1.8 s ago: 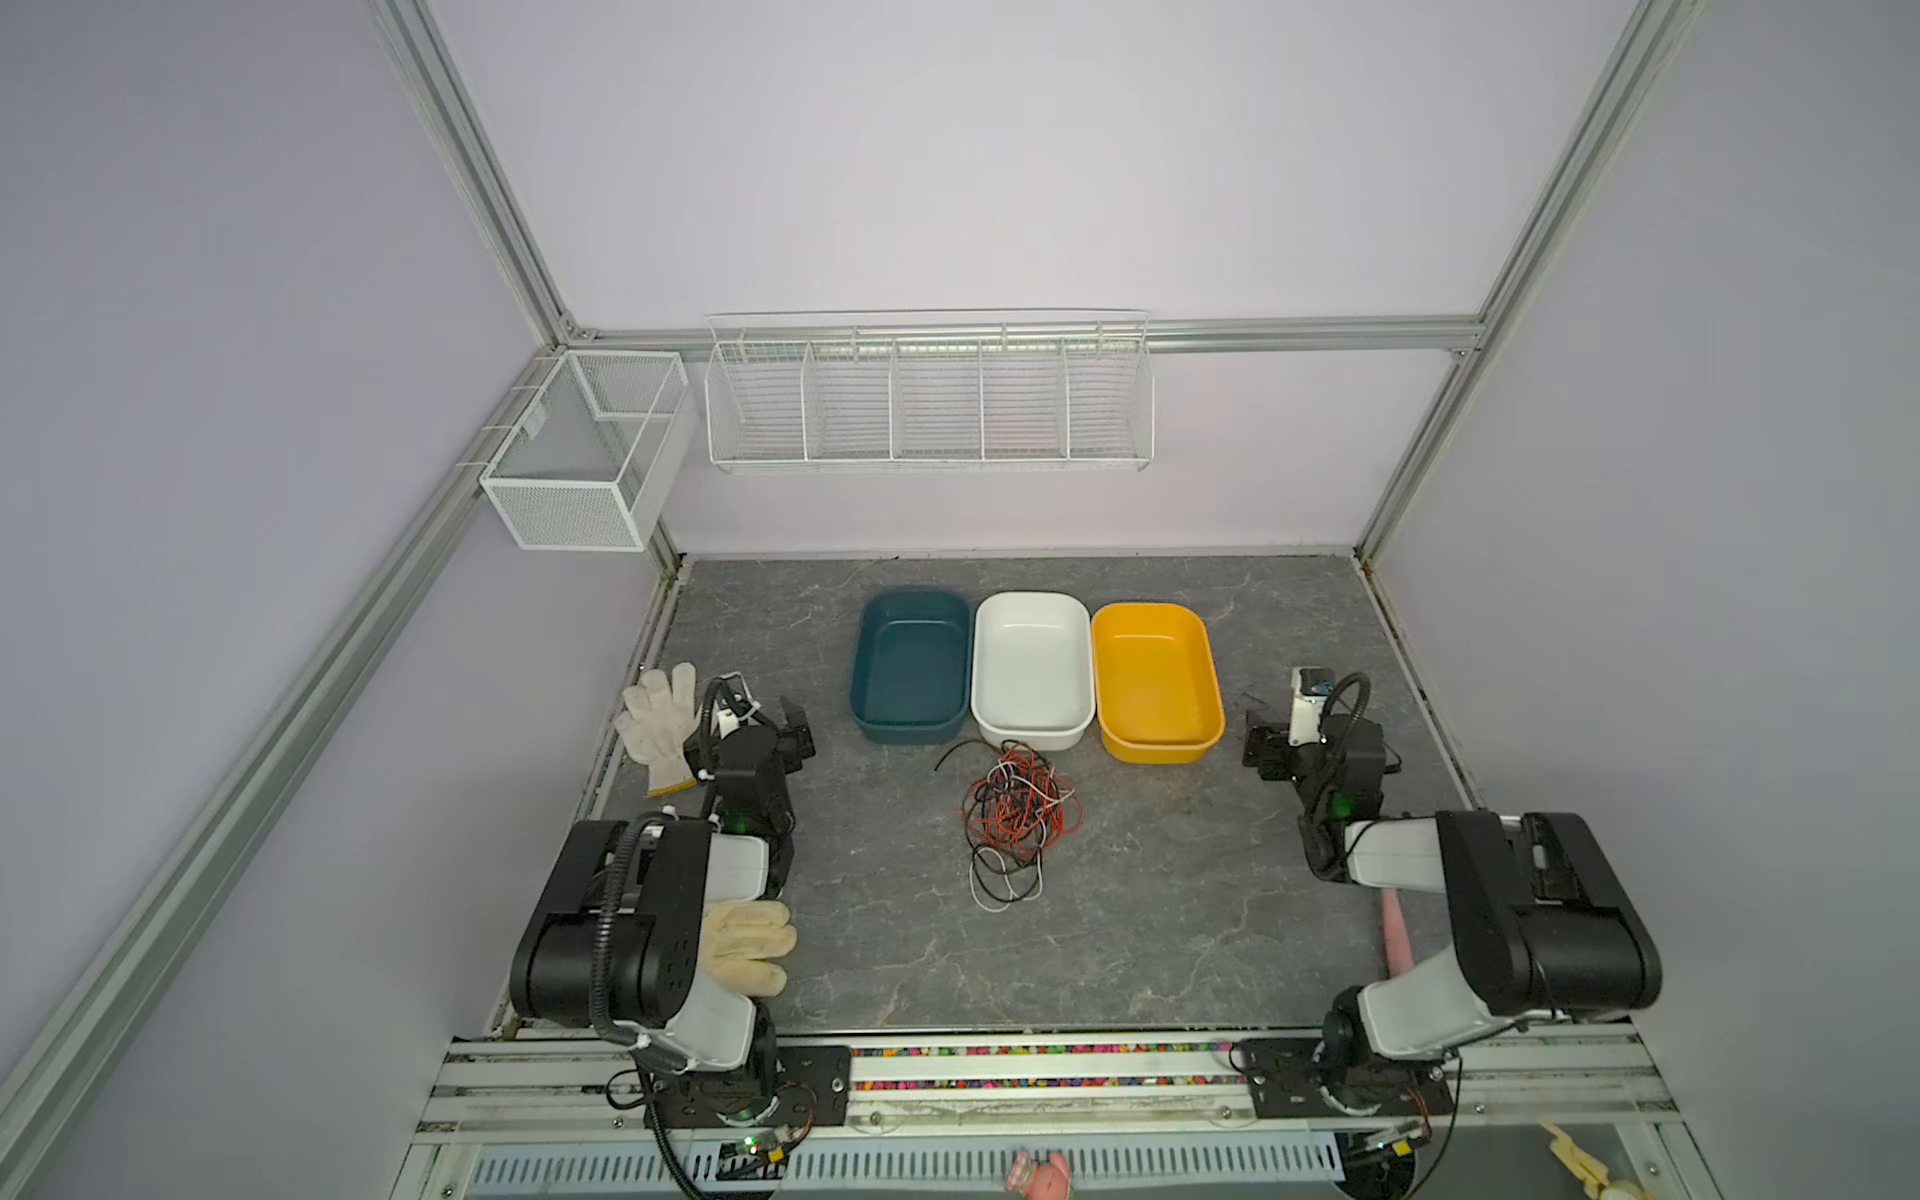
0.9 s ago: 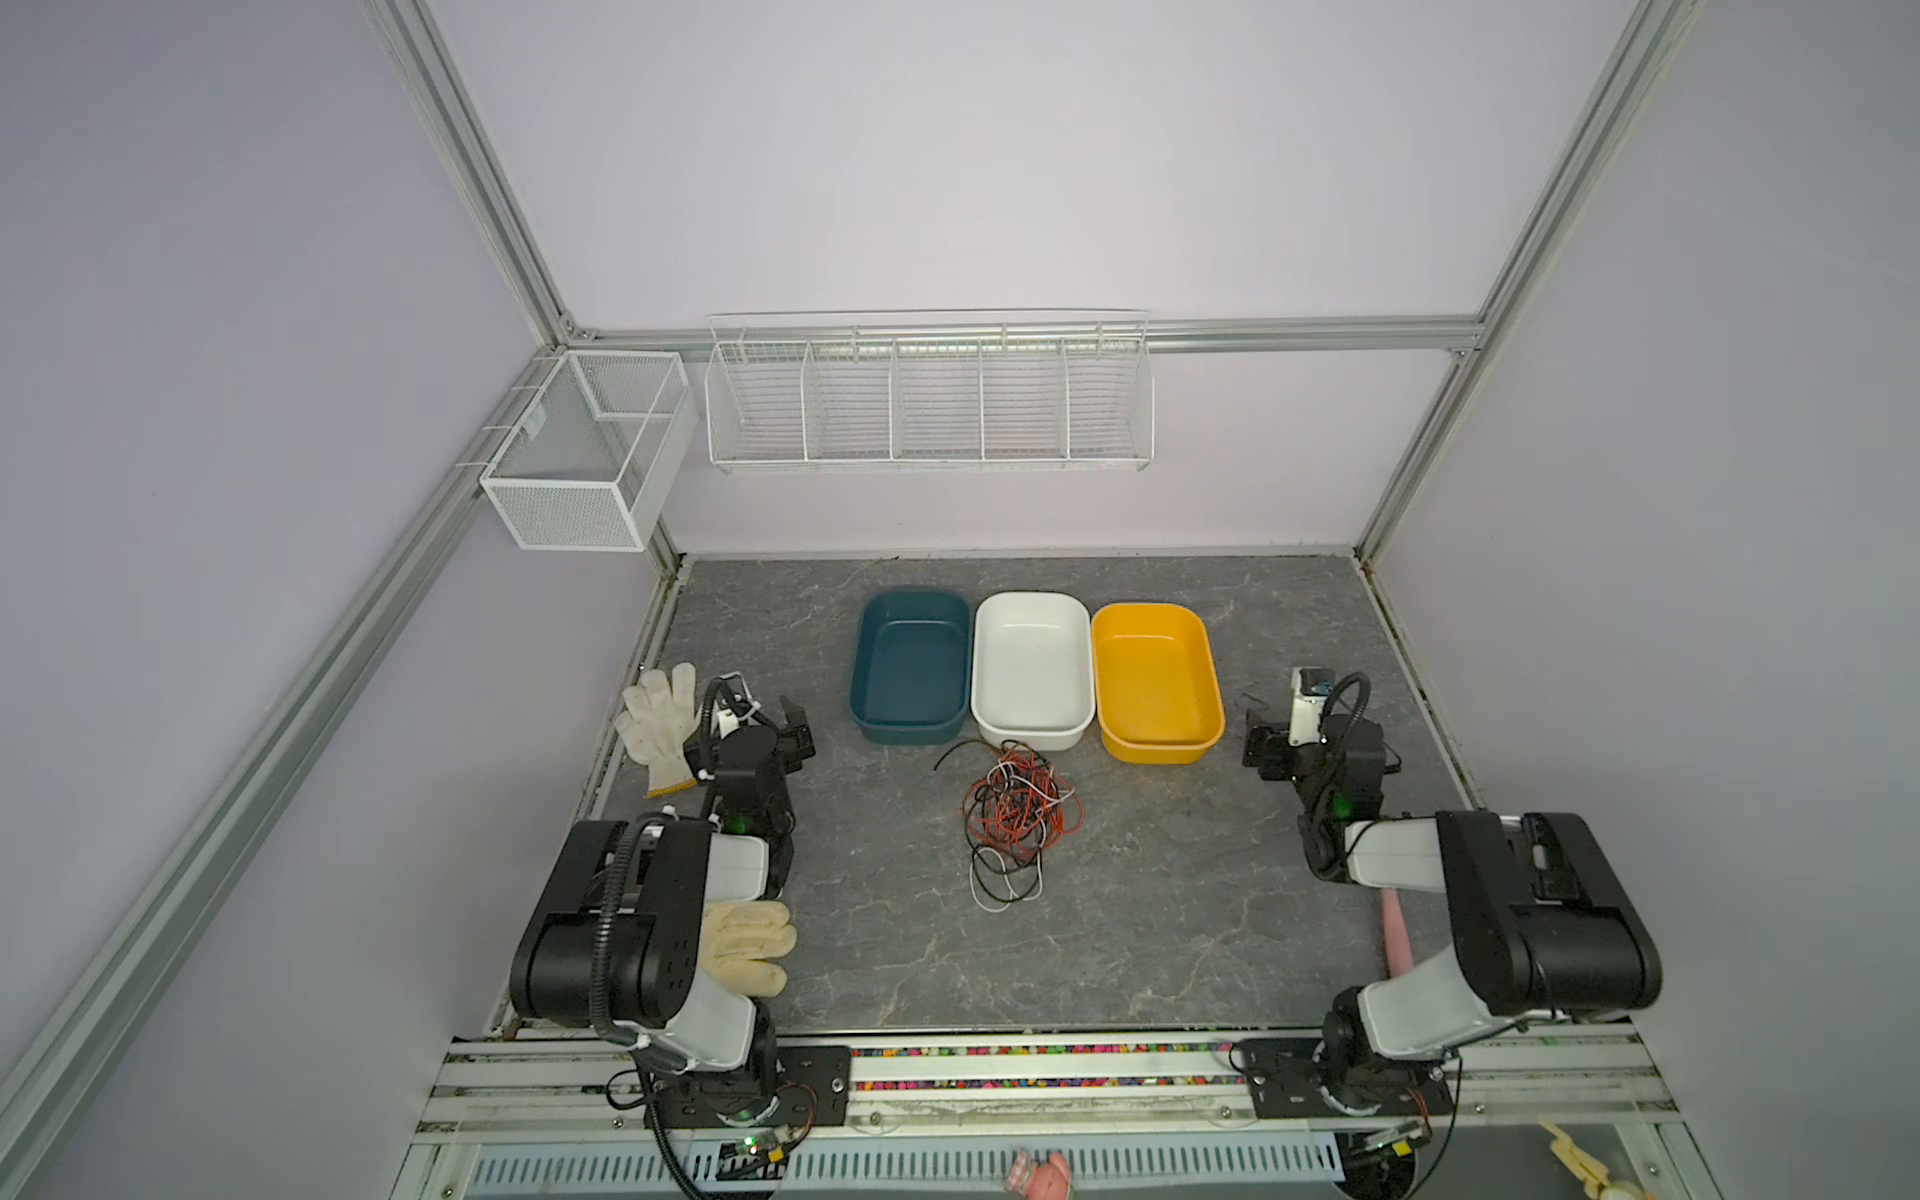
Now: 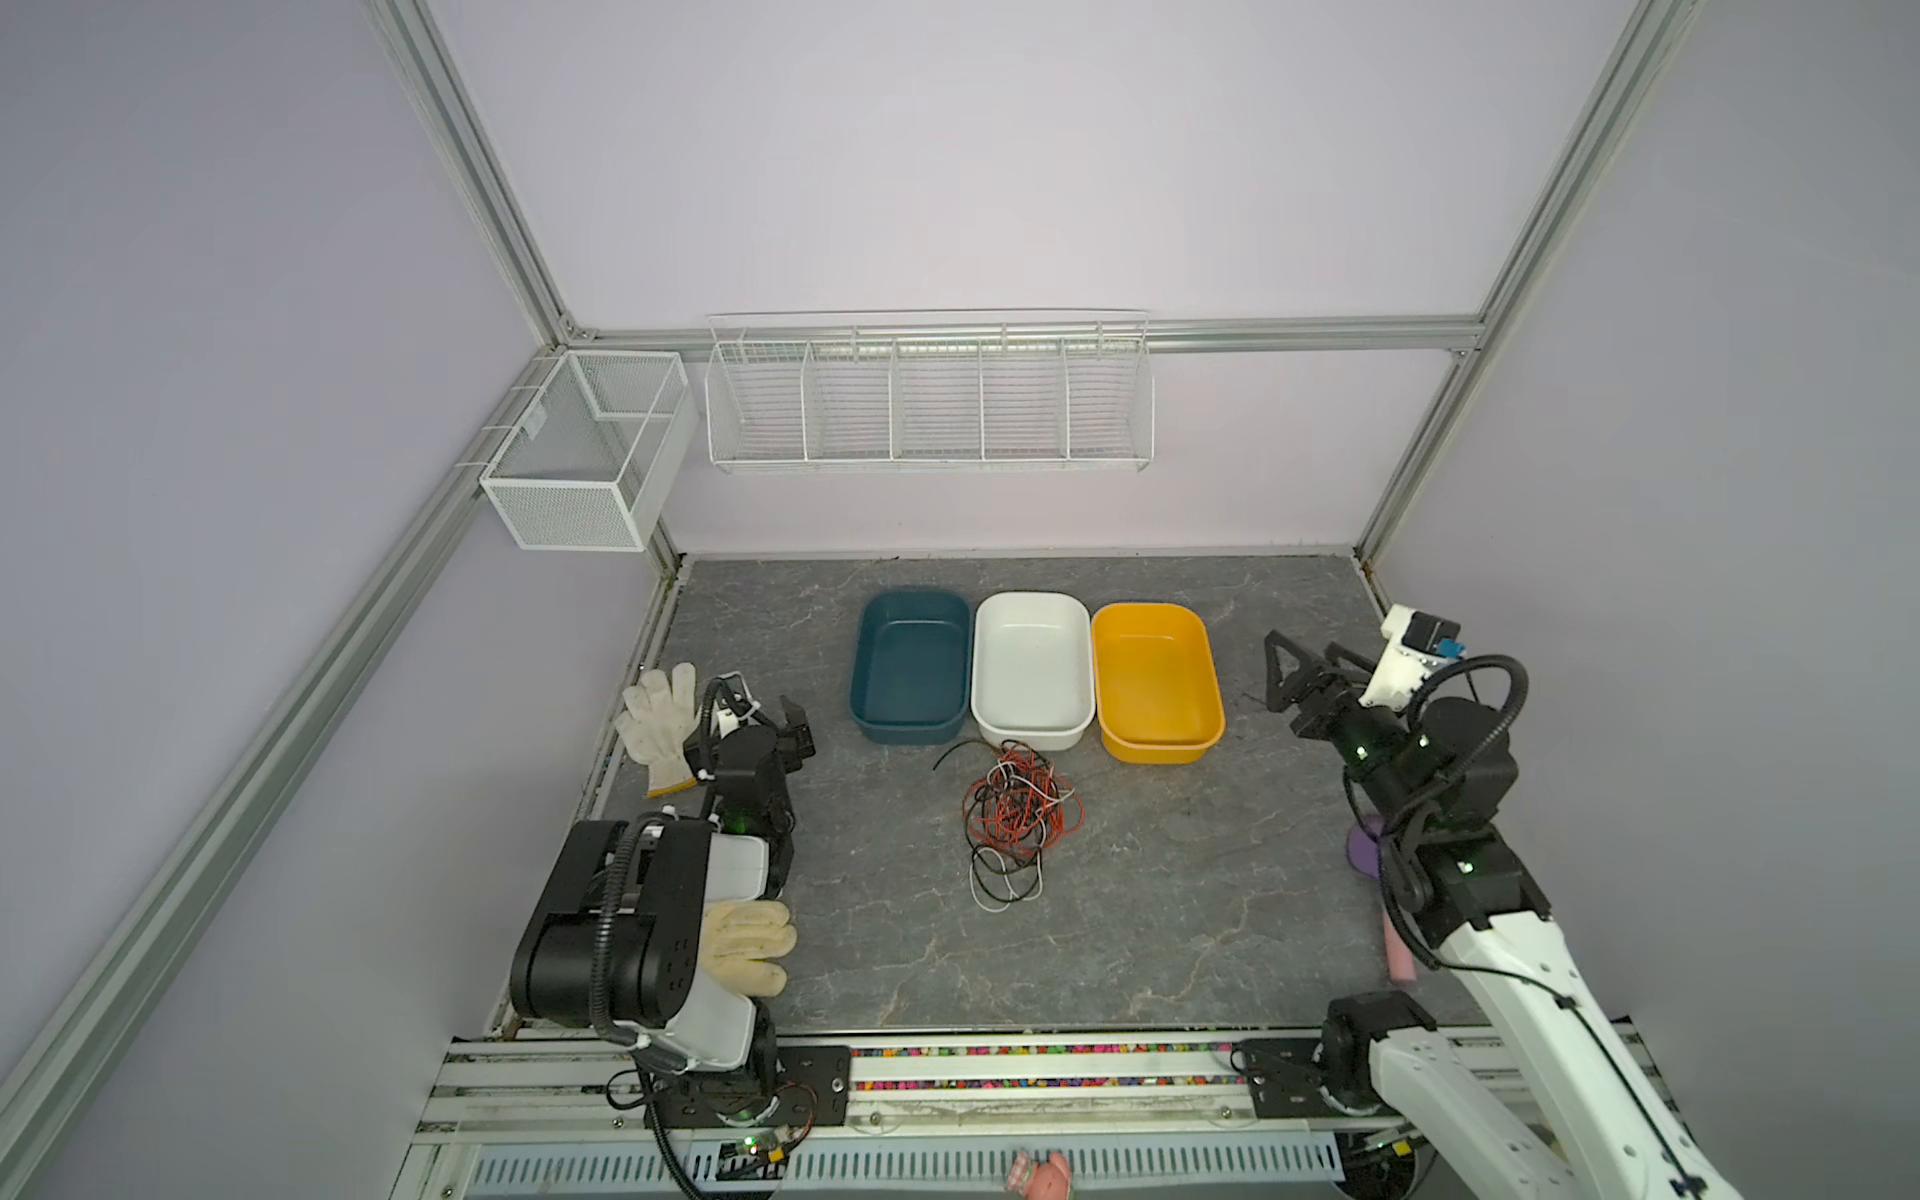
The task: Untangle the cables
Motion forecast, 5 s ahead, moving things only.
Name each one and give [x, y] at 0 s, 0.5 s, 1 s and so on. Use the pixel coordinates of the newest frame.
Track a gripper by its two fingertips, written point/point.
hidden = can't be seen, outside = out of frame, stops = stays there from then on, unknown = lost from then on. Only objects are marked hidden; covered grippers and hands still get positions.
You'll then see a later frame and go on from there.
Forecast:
black cable: [1002, 789] [1002, 789] [1002, 789] [1002, 789] [1002, 789] [1000, 796] [994, 815] [995, 831] [1003, 841] [1022, 838] [1035, 831]
red cable: [1017, 807] [1017, 807] [1017, 807] [1017, 807] [1017, 807] [1016, 811] [1012, 823] [1013, 834] [1021, 839] [1040, 837] [1053, 837]
left gripper: [714, 702]/[789, 699] [657, 630]/[747, 624] [741, 689]/[801, 698] [825, 748]/[855, 772] [896, 788]/[906, 822] [937, 804]/[944, 838] [964, 826]/[972, 855] [984, 834]/[993, 863] [989, 843]/[997, 873] stops
right gripper: [1272, 633]/[1341, 648] [1155, 726]/[1182, 777] [1115, 740]/[1132, 787] [1074, 754]/[1083, 798] [1048, 762]/[1051, 804] [1039, 770]/[1044, 807] [1026, 791]/[1037, 814] [1028, 793]/[1037, 807] [1045, 786]/[1051, 795] [1073, 781]/[1079, 790] [1085, 786]/[1090, 795]

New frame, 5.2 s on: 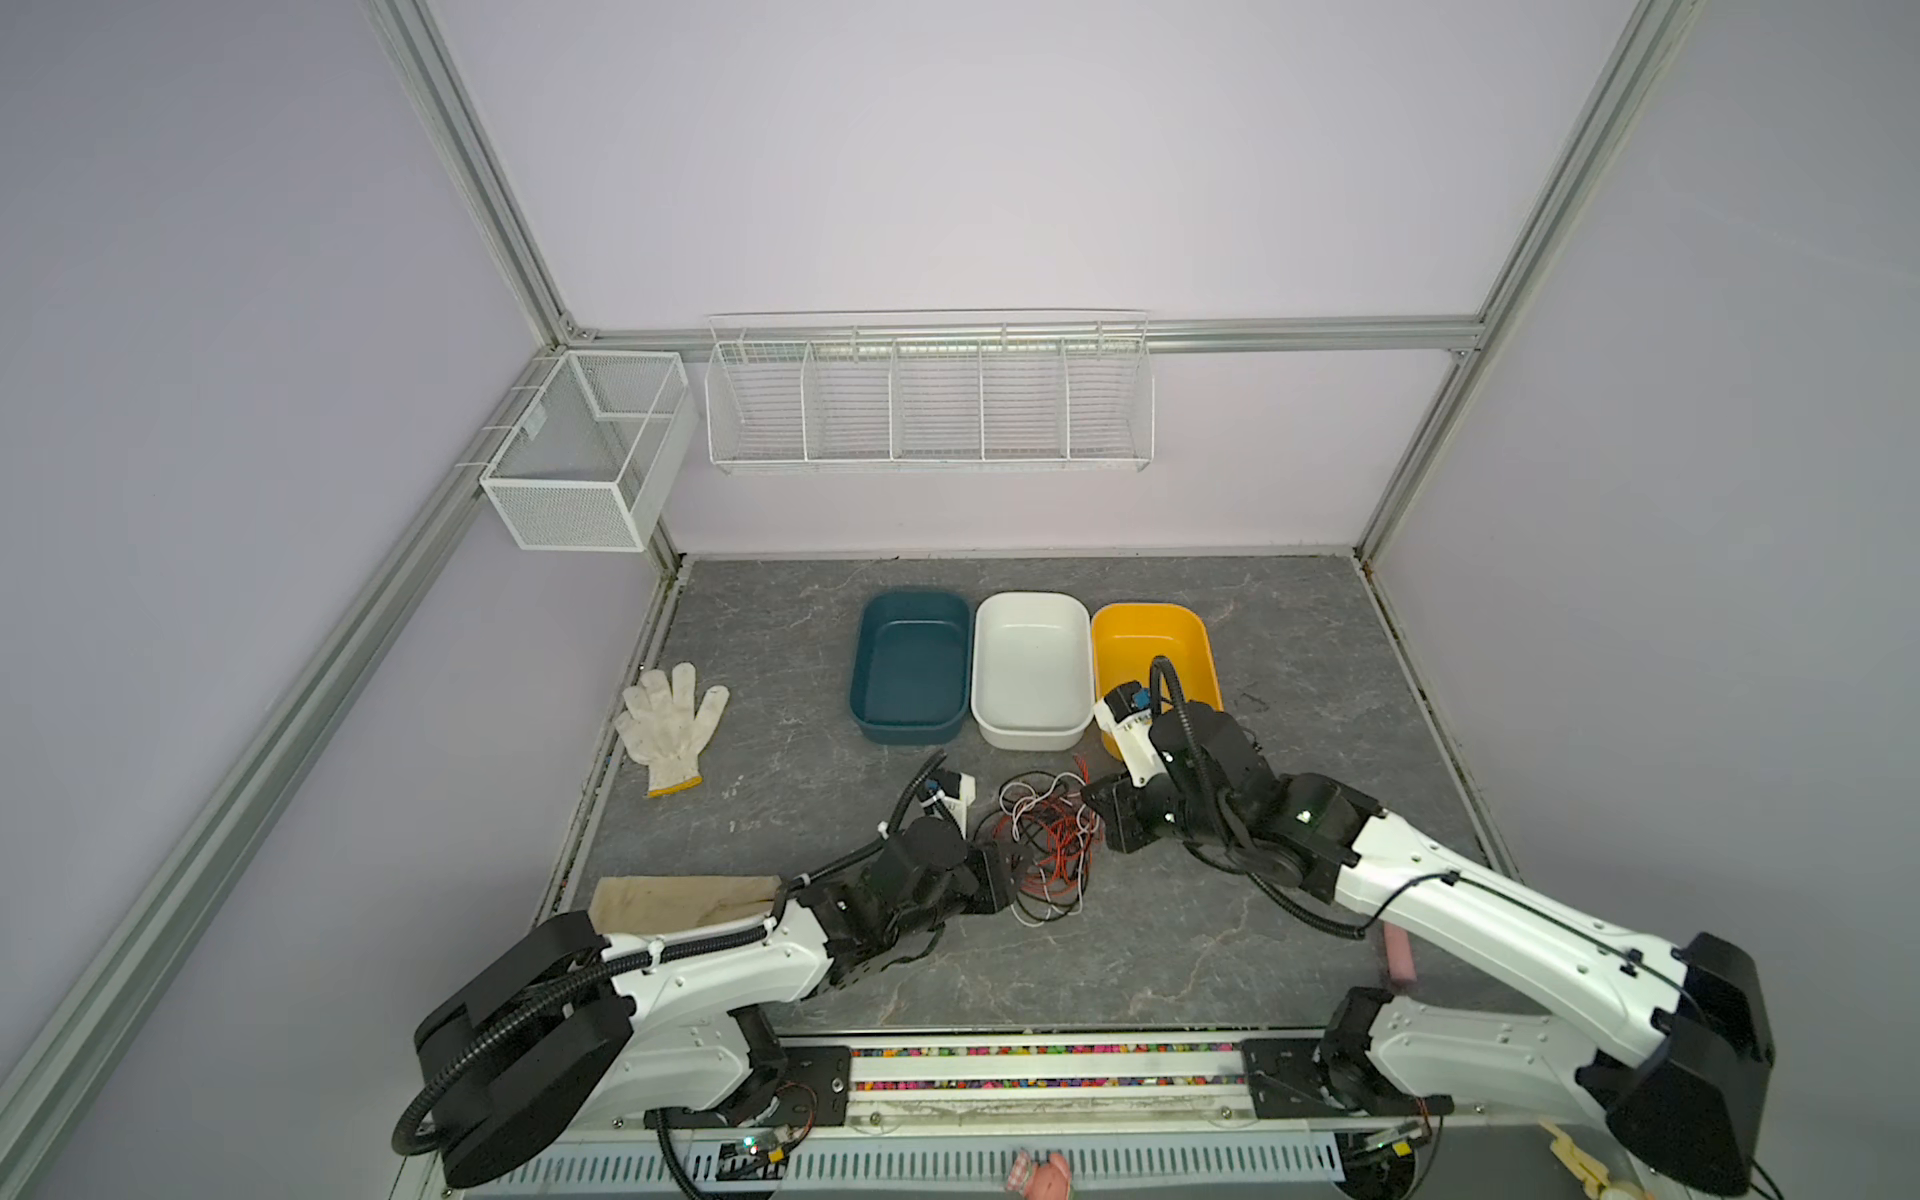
black cable: [1035, 831] [1035, 831] [1035, 831] [1035, 831] [1035, 831] [1028, 830] [997, 821] [979, 789] [972, 774] [998, 797] [1014, 808]
red cable: [1053, 837] [1053, 837] [1053, 837] [1053, 837] [1053, 838] [1047, 842] [1018, 853] stops
tangled cable bundle: [1041, 846] [1041, 846] [1041, 846] [1041, 846] [1041, 847] [1037, 854] [1016, 862] stops
left gripper: [1002, 858]/[1008, 891] [1002, 855]/[1008, 888] [1014, 858]/[1011, 888] [1023, 858]/[1020, 875] [1022, 857]/[1019, 872] [1006, 844]/[1004, 859] [940, 804]/[944, 816] [909, 764]/[915, 773] [913, 765]/[919, 774] [942, 810]/[948, 821] [951, 829]/[961, 843]
right gripper: [1083, 786]/[1089, 795] [1080, 789]/[1086, 798] [1077, 792]/[1083, 801] [1074, 796]/[1080, 805] [1074, 799]/[1080, 808] [1077, 810]/[1084, 820] [1090, 835]/[1099, 854] [1074, 841]/[1090, 865] [1053, 826]/[1092, 866] [1030, 792]/[1068, 835] [1019, 768]/[1048, 801]

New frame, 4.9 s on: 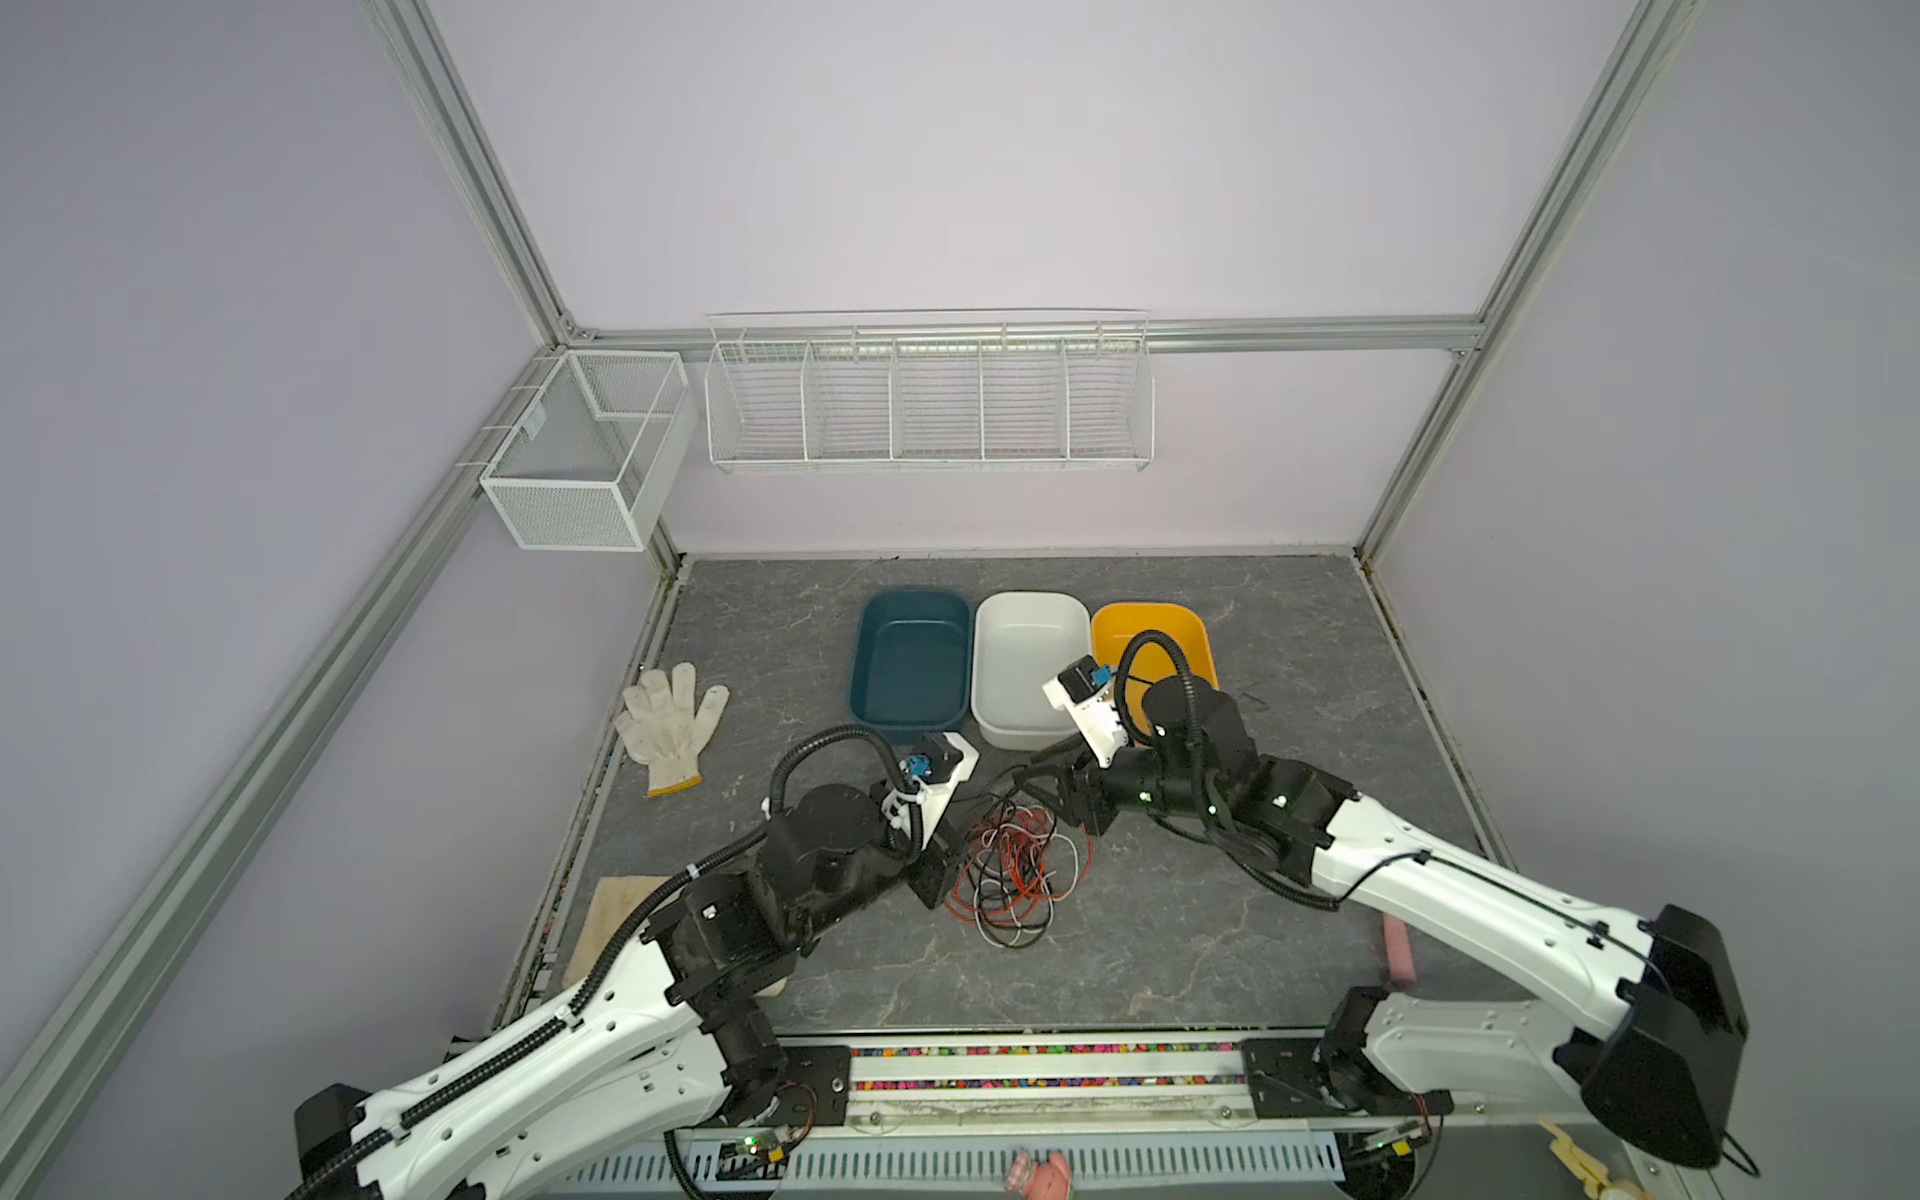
black cable: [1011, 810] [1024, 801] [1054, 769] [1046, 721] [1024, 668] [1025, 645] [1034, 659] stops
left gripper: [957, 834]/[963, 846] [925, 810]/[954, 829] [824, 776]/[906, 790] [745, 768]/[856, 768] [738, 769]/[849, 763] [755, 766]/[866, 764] [763, 765]/[872, 765] [767, 765]/[875, 765] [774, 765]/[882, 771] [792, 765]/[894, 783] [801, 765]/[900, 783]
right gripper: [1014, 771]/[1047, 807] [1040, 758]/[1053, 775] [1075, 722]/[1081, 731] [1065, 666]/[1071, 675] [1042, 616]/[1048, 625] [1048, 592]/[1051, 603] [1046, 603]/[1049, 615] [1049, 609]/[1049, 637] [1062, 627]/[1050, 666] [1056, 756]/[1044, 789] [1068, 825]/[1059, 858]

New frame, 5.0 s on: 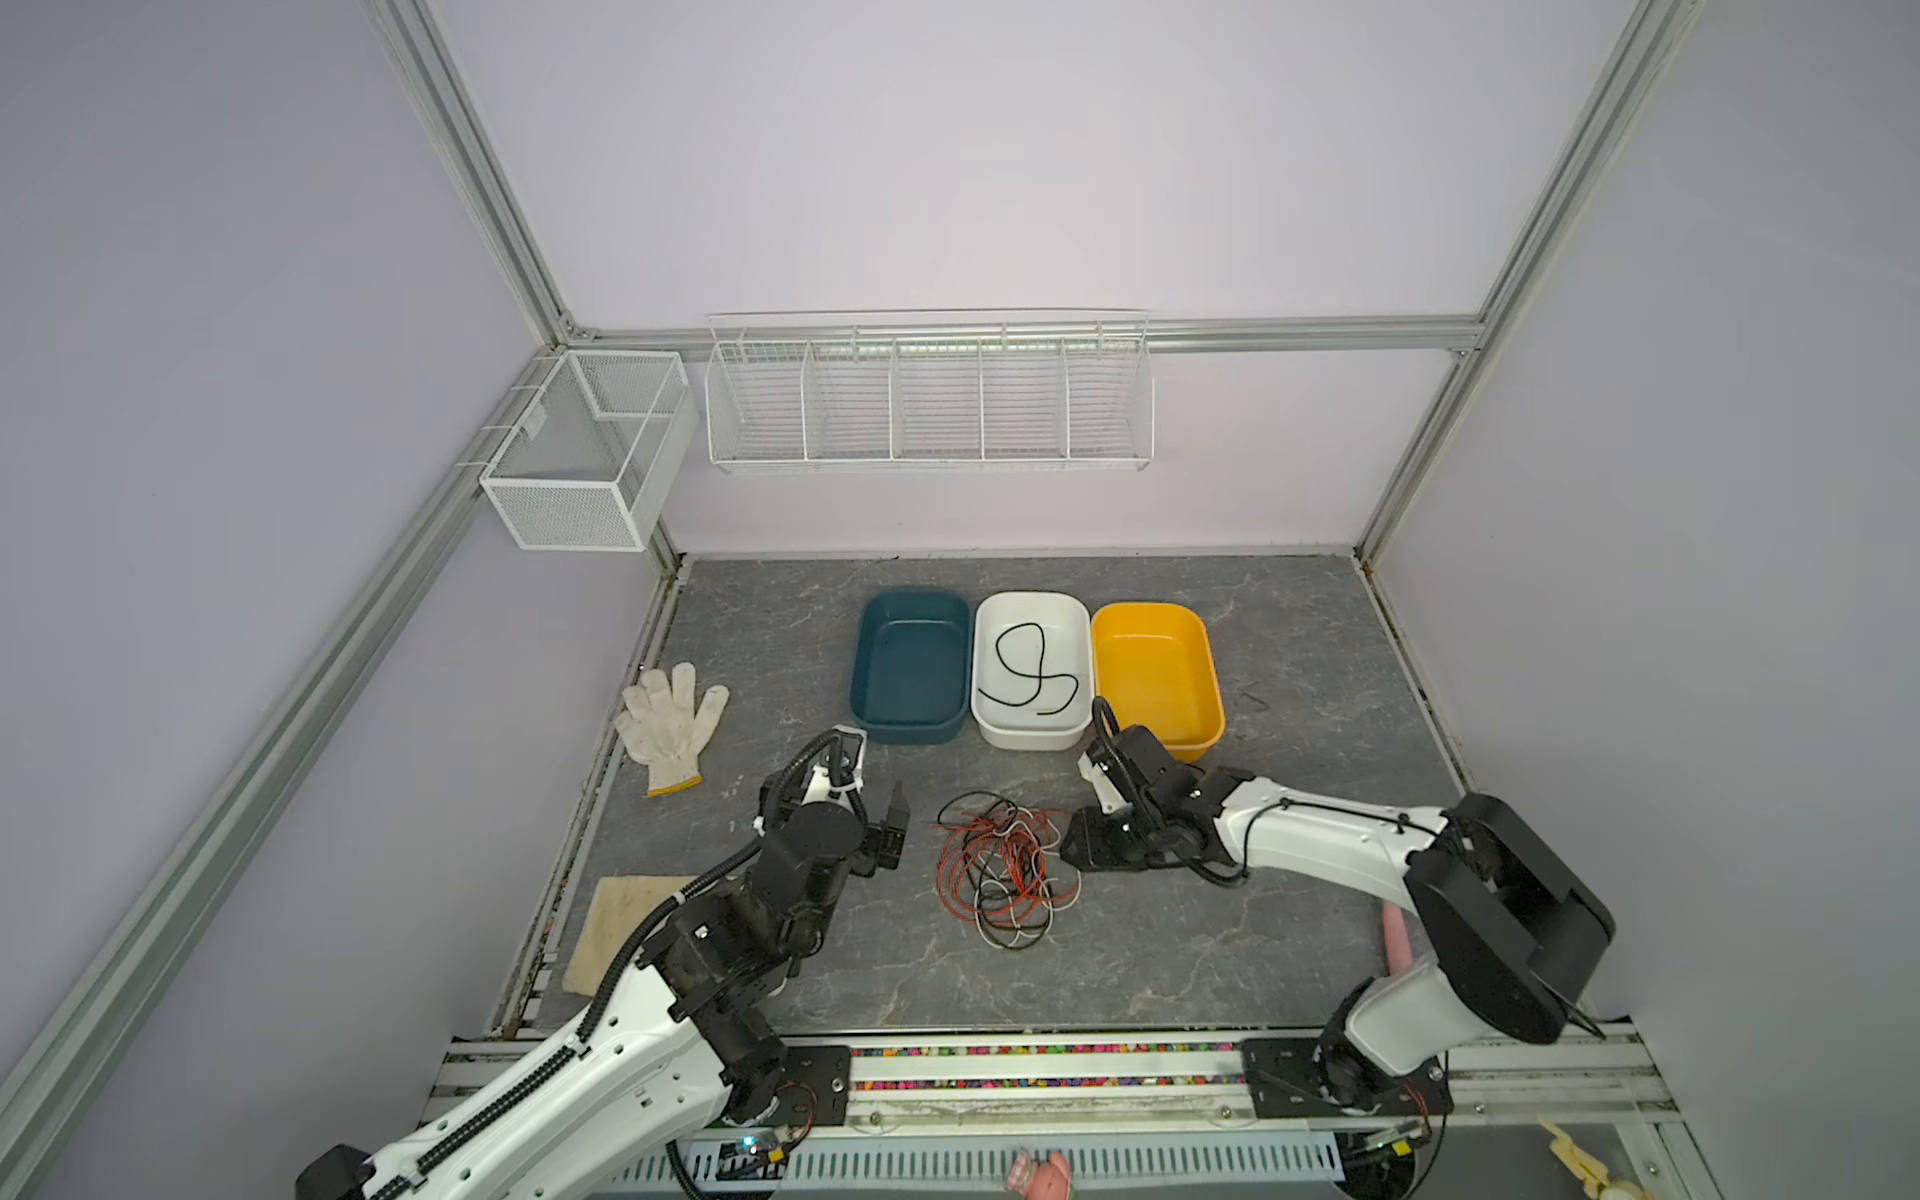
white cable: [1023, 861] [1023, 861] [1023, 861] [1023, 861] [1023, 860] [1026, 850] [1032, 817] [1041, 775] [1062, 711] [1095, 603] [1014, 627]
right gripper: [1068, 825]/[1059, 858] [1065, 834]/[1059, 861] [1068, 843]/[1062, 873] [1068, 847]/[1062, 875] [1068, 851]/[1062, 869] [1068, 833]/[1066, 845] [1074, 772]/[1075, 782] [1087, 711]/[1090, 720] [1110, 648]/[1113, 657] [1134, 585]/[1137, 594] [1077, 570]/[1080, 579]

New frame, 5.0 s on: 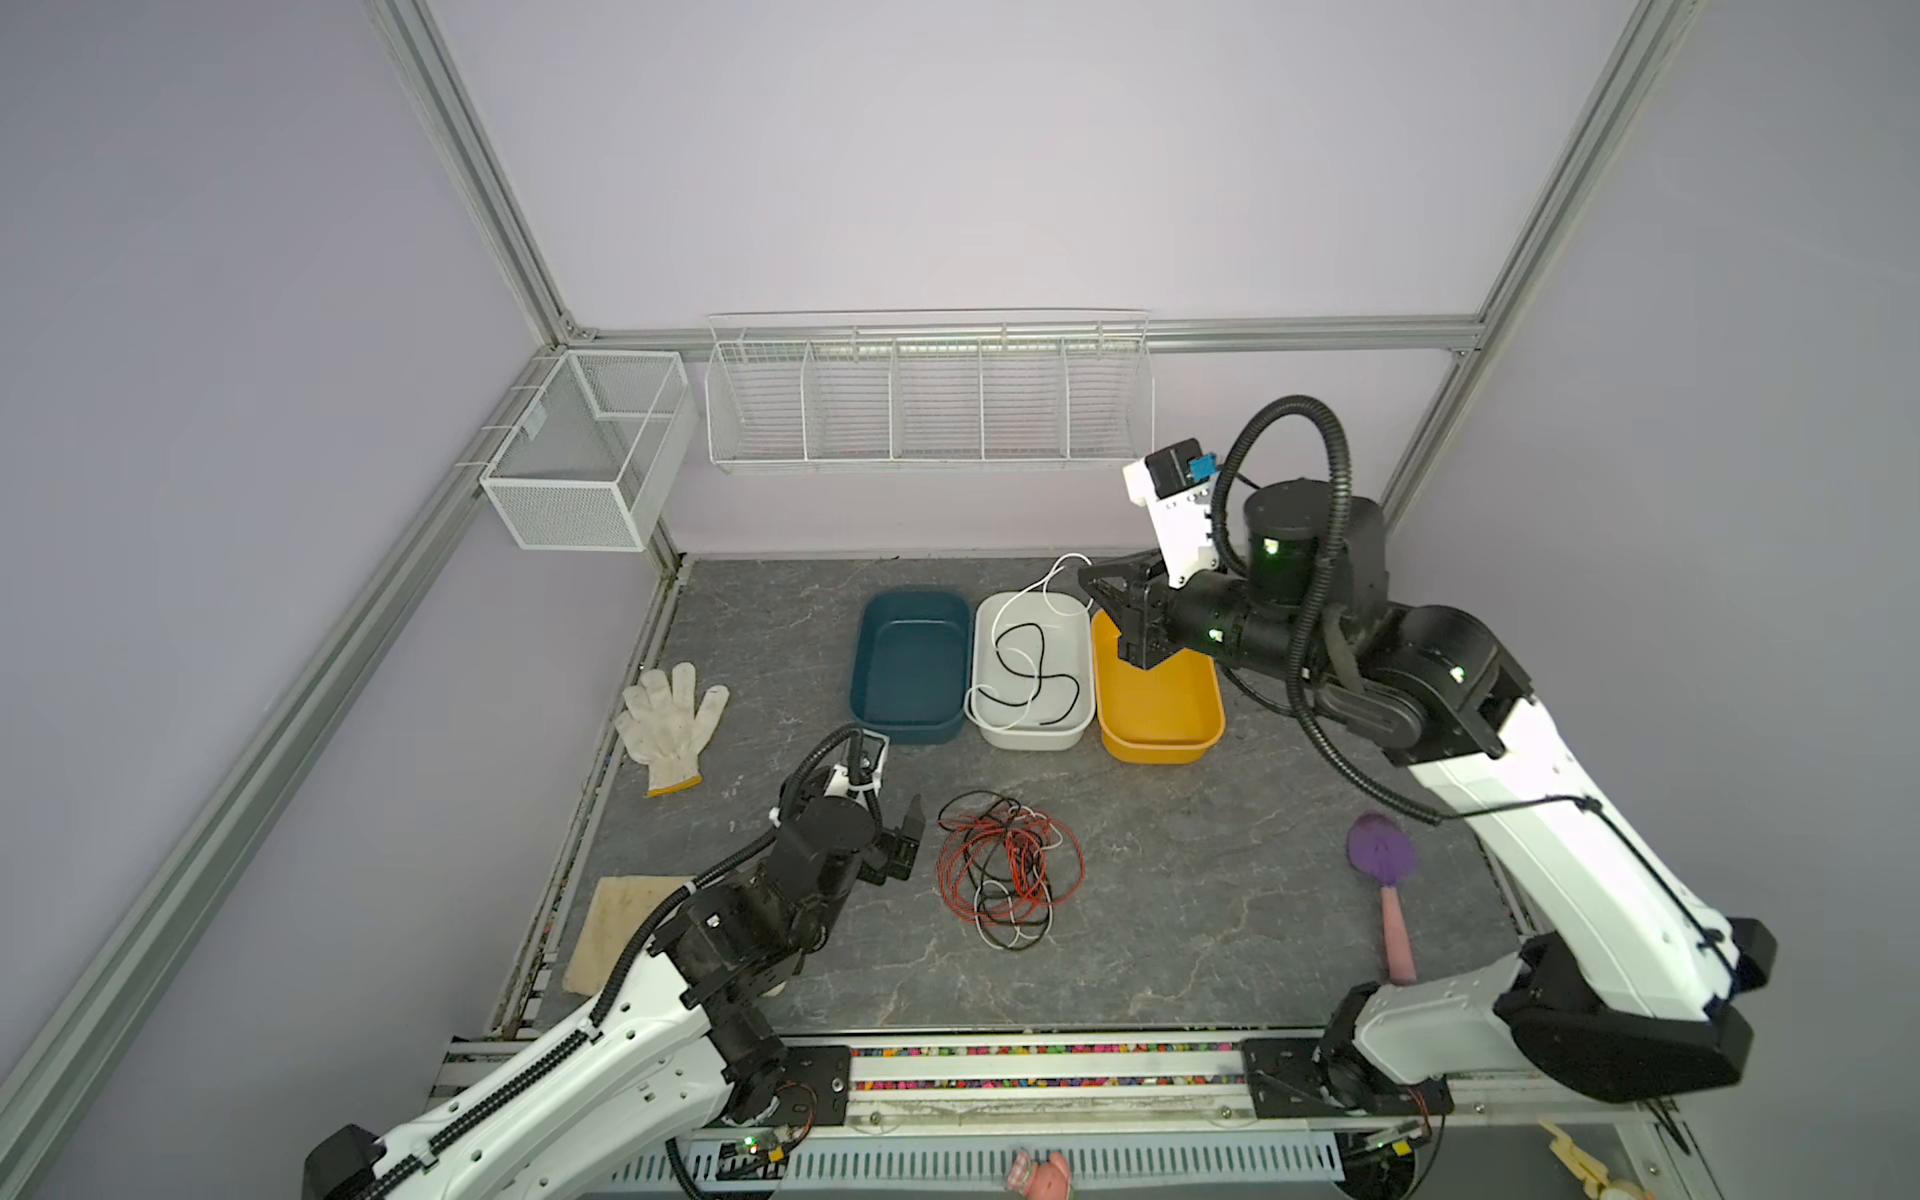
white cable: [1014, 627] [960, 624] [942, 633] [924, 642] stops
left gripper: [828, 774]/[918, 795] [828, 774]/[918, 795] [825, 772]/[915, 792] [822, 771]/[912, 789] [822, 771]/[912, 789] [822, 771]/[912, 789] [859, 787]/[925, 810] [920, 815]/[947, 846] [969, 848]/[970, 885] [989, 872]/[983, 910] [993, 876]/[989, 913]
right gripper: [1077, 570]/[1080, 579] [1002, 549]/[1005, 558] [966, 564]/[969, 574] [930, 579]/[933, 591] [930, 601]/[935, 613] [929, 621]/[937, 637] [951, 666]/[977, 705] [1002, 737]/[1036, 774] [1042, 805]/[1078, 838] [1049, 842]/[1079, 868] [1038, 846]/[1061, 869]

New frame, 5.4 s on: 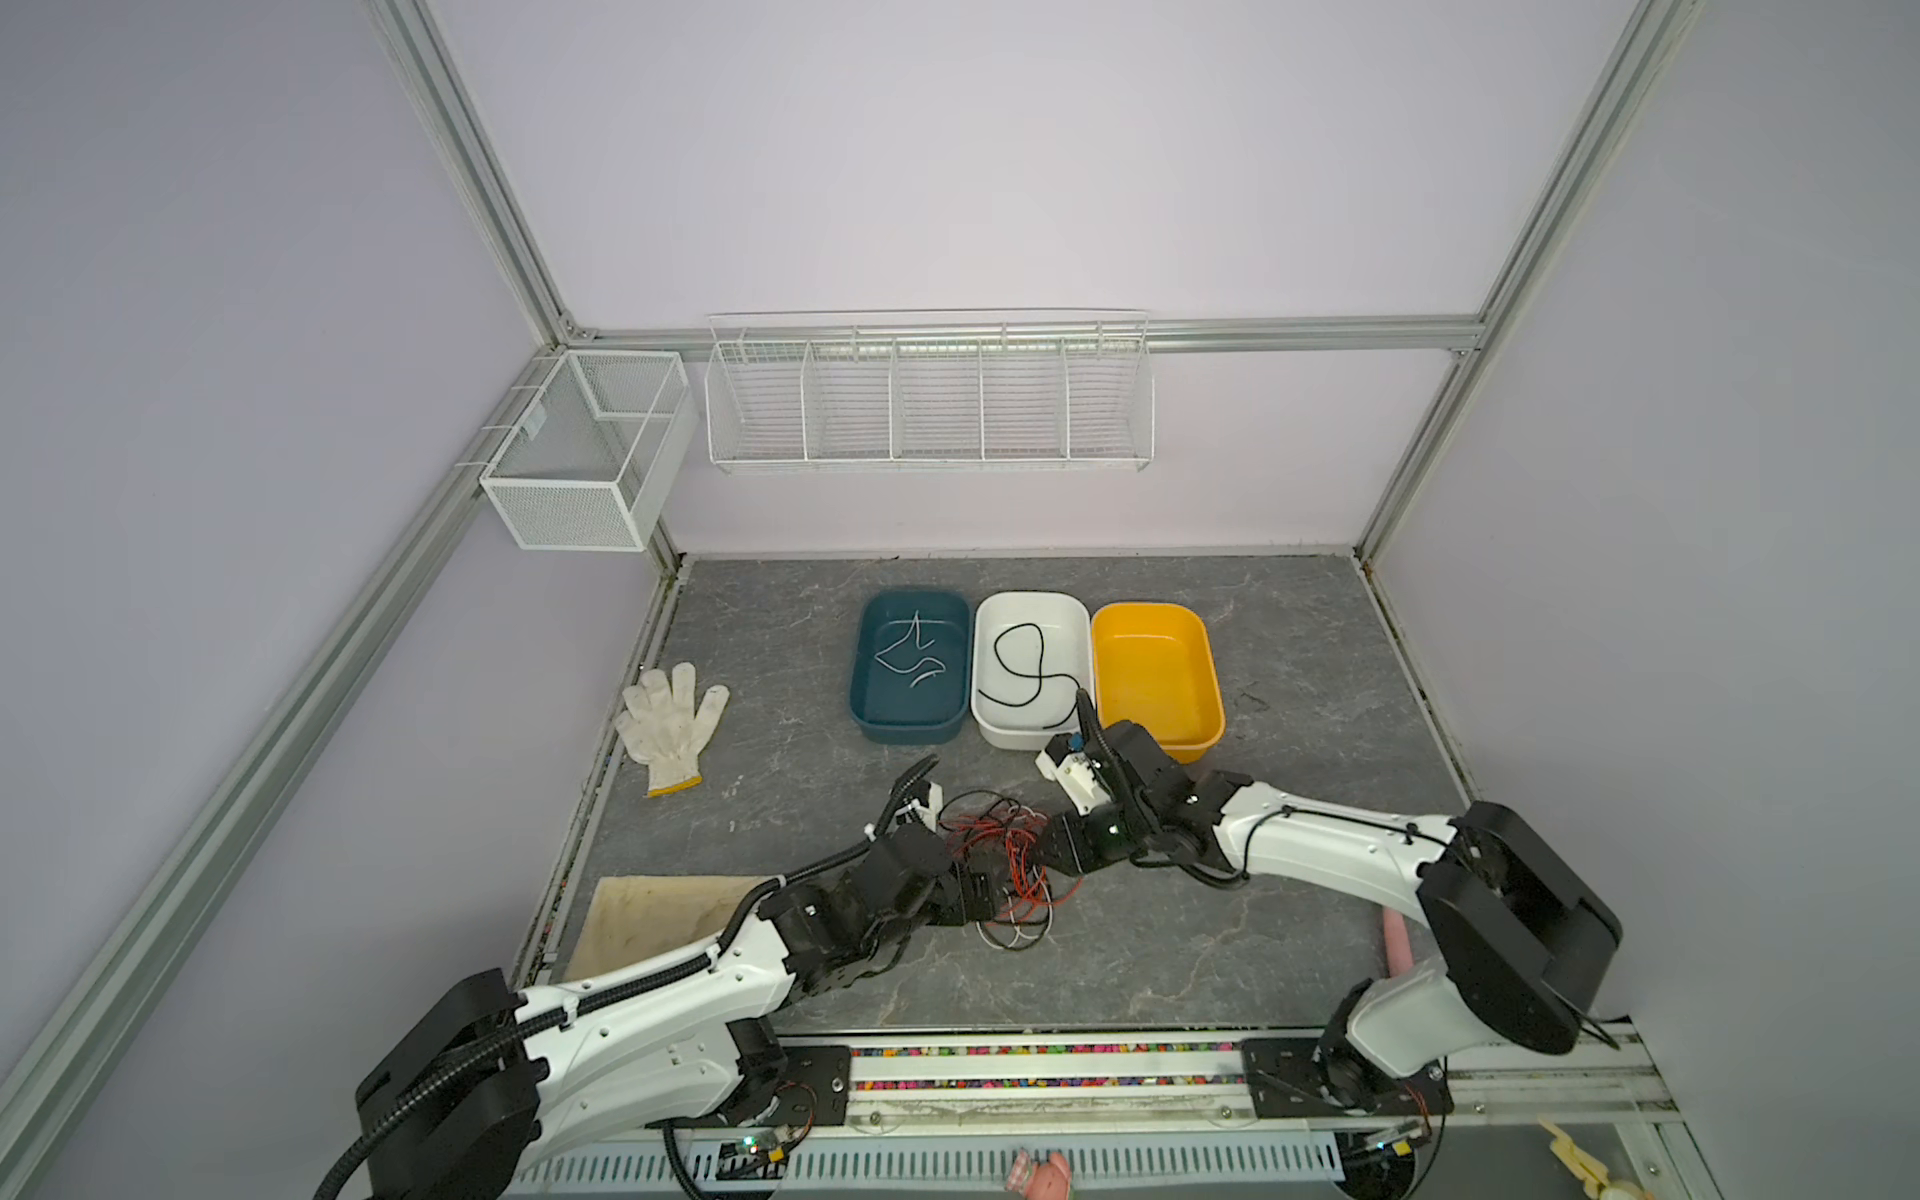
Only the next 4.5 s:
red cable: [1008, 861] [1009, 858] [1018, 846] [1035, 828] [1067, 802] [1120, 769] [1144, 742] [1156, 711] [1173, 670] [1172, 634]
tangled cable bundle: [1008, 867] [1008, 867] [1011, 867] [1014, 867] [1027, 867] [1055, 871] [1082, 875] stops
left gripper: [996, 879]/[993, 915] [1003, 881]/[1002, 917] [1008, 876]/[1009, 912] [1005, 873]/[1011, 909] [1001, 882]/[1007, 918] [999, 878]/[1007, 921] [1008, 869]/[1015, 921] [1035, 864]/[1040, 911] [1061, 863]/[1064, 902] [1065, 867]/[1068, 906]
right gripper: [1029, 849]/[1047, 870] [1030, 845]/[1039, 857] [1048, 824]/[1054, 833] [1077, 798]/[1083, 807] [1122, 766]/[1128, 775] [1180, 728]/[1184, 737] [1197, 704]/[1200, 713] [1202, 676]/[1205, 685] [1217, 635]/[1220, 645] [1212, 597]/[1215, 609]

